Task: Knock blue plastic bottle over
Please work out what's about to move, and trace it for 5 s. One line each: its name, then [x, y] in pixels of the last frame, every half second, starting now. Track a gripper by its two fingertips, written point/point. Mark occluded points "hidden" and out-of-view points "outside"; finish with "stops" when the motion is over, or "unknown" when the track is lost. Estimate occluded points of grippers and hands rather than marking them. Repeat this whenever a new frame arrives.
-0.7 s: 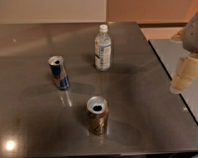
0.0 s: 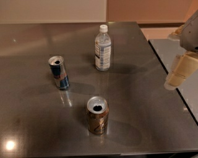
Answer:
clear plastic bottle with blue label: [103, 50] [103, 50] [103, 50] [103, 50] [103, 50] [103, 50] [104, 50] [106, 49] [108, 48] [119, 48] [123, 53]
robot gripper: [168, 87]/[170, 37] [154, 77]/[160, 32] [139, 69]/[148, 29] [126, 62]/[136, 26] [116, 58]/[126, 26] [106, 54]/[115, 26] [103, 51]/[110, 27] [102, 48]/[108, 29] [101, 45]/[105, 31] [110, 47]/[112, 34] [114, 54]/[113, 40]

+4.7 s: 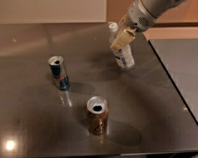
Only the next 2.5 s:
clear plastic bottle with blue label: [122, 49] [123, 55] [124, 60] [125, 65] [126, 66] [126, 67]
robot gripper: [113, 49]/[114, 35] [115, 57]/[113, 43] [117, 64]/[112, 51] [119, 71]/[111, 57] [119, 74]/[110, 61] [119, 76]/[110, 63]

